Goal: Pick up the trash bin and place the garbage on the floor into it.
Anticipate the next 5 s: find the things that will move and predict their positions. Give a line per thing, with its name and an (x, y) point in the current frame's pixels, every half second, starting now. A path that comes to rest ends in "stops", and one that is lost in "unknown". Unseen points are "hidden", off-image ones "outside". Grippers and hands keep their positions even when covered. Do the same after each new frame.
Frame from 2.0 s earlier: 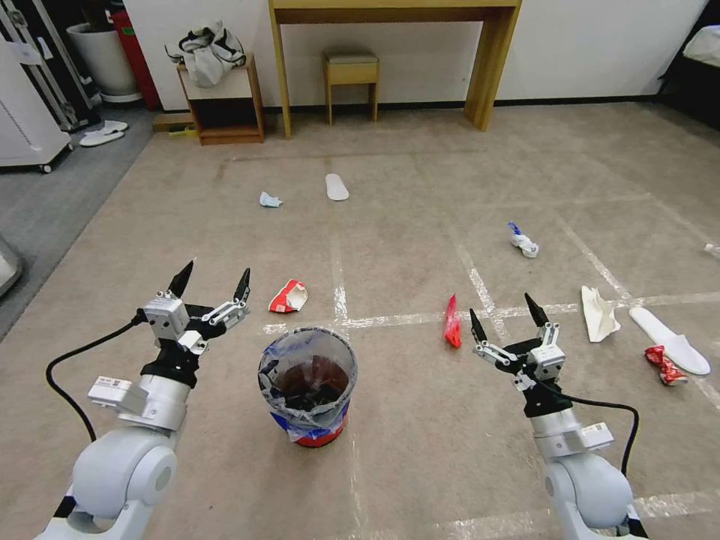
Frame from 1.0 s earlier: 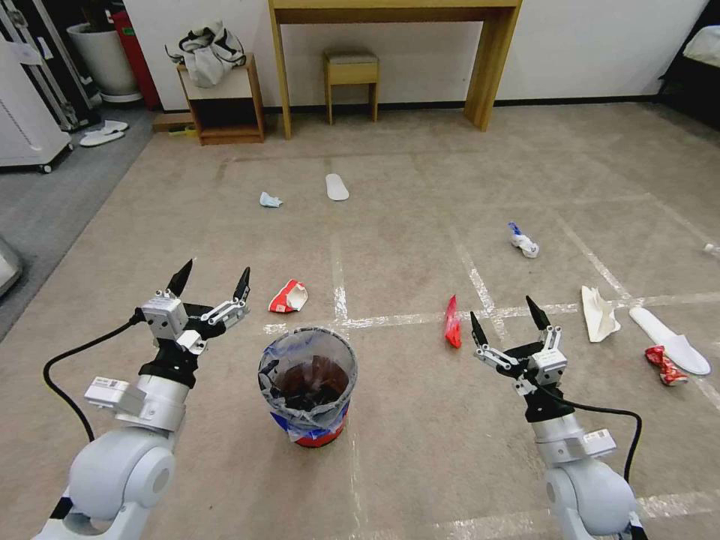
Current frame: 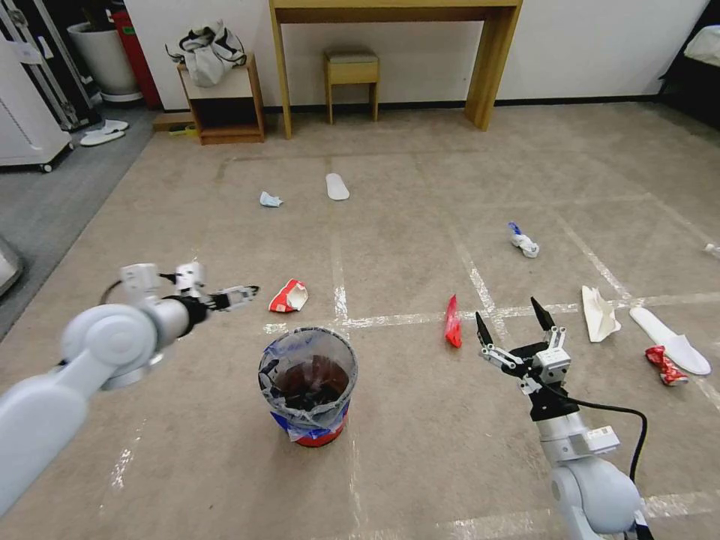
trash bin with plastic liner: (308, 386) (308, 386) (308, 386) (308, 386) (308, 386) (309, 386) (312, 386) (318, 388) (312, 385) (290, 359) (248, 348)
robot's left gripper: (219, 289) (277, 320) (271, 342) (271, 353) (275, 360) (279, 374) (283, 379) (274, 381) (269, 383) (245, 362) (189, 351)
robot's right gripper: (511, 315) (512, 323) (508, 325) (505, 328) (506, 329) (506, 330) (507, 332) (509, 336) (512, 337) (516, 332) (526, 328)

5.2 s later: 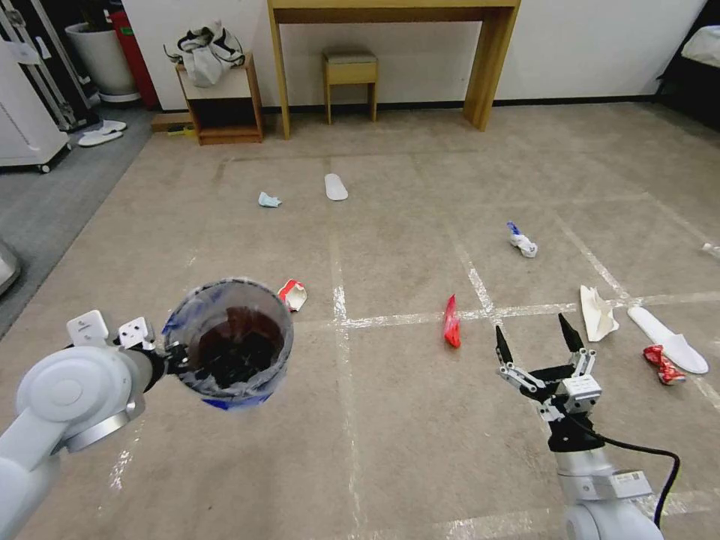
trash bin with plastic liner: (228, 343) (210, 364) (198, 386) (191, 387) (189, 387) (197, 385) (195, 384) (192, 382) (192, 385) (191, 390) (191, 394)
red plastic wrapper: (452, 323) (452, 323) (452, 323) (456, 333) (461, 349) (467, 374) (474, 400) (476, 408) stops
crushed red and white paper cup: (289, 297) (289, 297) (289, 297) (288, 306) (286, 318) (282, 341) (279, 362) (278, 369) stops
robot's left gripper: (179, 356) (147, 395) (149, 408) (138, 405) (145, 405) (149, 404) (148, 403) (146, 402) (145, 403) (145, 408) (144, 412)
robot's right gripper: (534, 333) (528, 332) (525, 336) (521, 336) (520, 335) (520, 335) (519, 336) (518, 330) (516, 312) (495, 329) (478, 361)

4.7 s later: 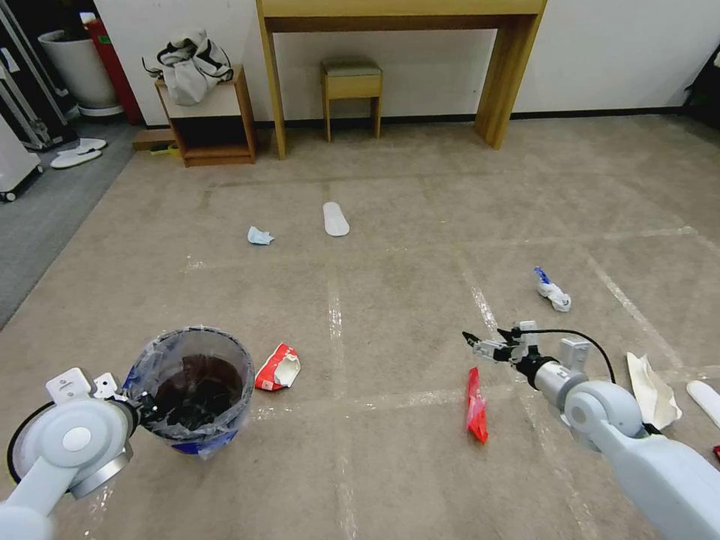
trash bin with plastic liner: (189, 390) (192, 396) (193, 399) (196, 402) (199, 404) (204, 403) (207, 401) (210, 398) (214, 395) stops
red plastic wrapper: (476, 408) (476, 408) (476, 408) (476, 408) (476, 408) (476, 408) (473, 408) (470, 407) (476, 366) (488, 298) (434, 234)
robot's left gripper: (142, 409) (146, 413) (146, 415) (150, 418) (151, 420) (158, 419) (162, 417) (167, 413) (167, 409) (172, 407) (174, 411)
robot's right gripper: (486, 335) (473, 366) (470, 362) (477, 370) (486, 386) (486, 405) (484, 411) (477, 414) (473, 401) (501, 312) (455, 240)

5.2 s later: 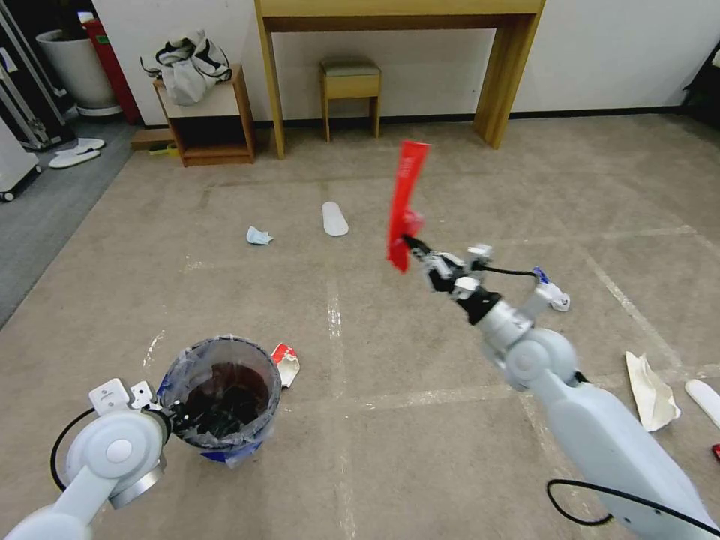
trash bin with plastic liner: (219, 399) (217, 402) (216, 401) (215, 399) (213, 394) (214, 392) (214, 393) (212, 394) (209, 396) stops
red plastic wrapper: (405, 208) (249, 247) (218, 287) (188, 326) (195, 347) (203, 380) (213, 407) (208, 409) (205, 409) stops
crushed red and white paper cup: (278, 369) (278, 369) (278, 369) (278, 369) (278, 369) (278, 369) (278, 369) (278, 369) (278, 369) (283, 367) (326, 358)
robot's left gripper: (174, 416) (172, 417) (171, 414) (171, 412) (170, 408) (172, 407) (171, 410) (162, 411) stops
robot's right gripper: (403, 241) (277, 278) (222, 324) (226, 347) (228, 368) (231, 374) (237, 366) (267, 272) (399, 290) (407, 317) (402, 320)

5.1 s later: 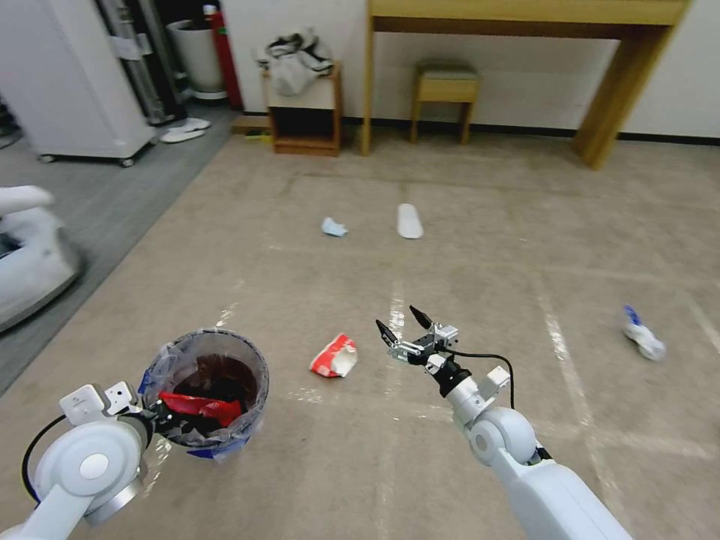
crushed red and white paper cup: (334, 357) (349, 357) (352, 357) (352, 363) (352, 376) (352, 396) (352, 421) (352, 446) (352, 452) stops
robot's right gripper: (402, 320) (402, 318) (402, 319) (400, 322) (398, 323) (396, 323) (395, 324) (399, 334) (401, 378) (402, 400) (387, 413)

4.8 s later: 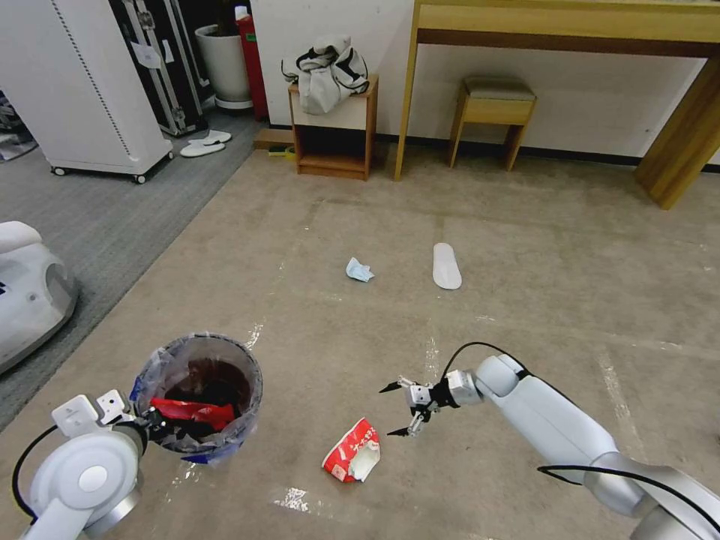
trash bin with plastic liner: (198, 397) (204, 401) (204, 402) (205, 402) (206, 402) (206, 401) (205, 398) (207, 399) (207, 395) (210, 393) (213, 390)
red plastic wrapper: (193, 413) (199, 415) (199, 416) (200, 416) (201, 416) (201, 414) (200, 412) (202, 413) (202, 408) (206, 406) (209, 403)
robot's left gripper: (149, 418) (156, 421) (156, 423) (158, 425) (159, 423) (159, 421) (158, 420) (161, 421) (161, 417) (165, 415) (167, 411)
robot's right gripper: (394, 407) (369, 413) (359, 435) (368, 452) (376, 443) (372, 436) (365, 438) (365, 448) (366, 449) (366, 443) (369, 435)

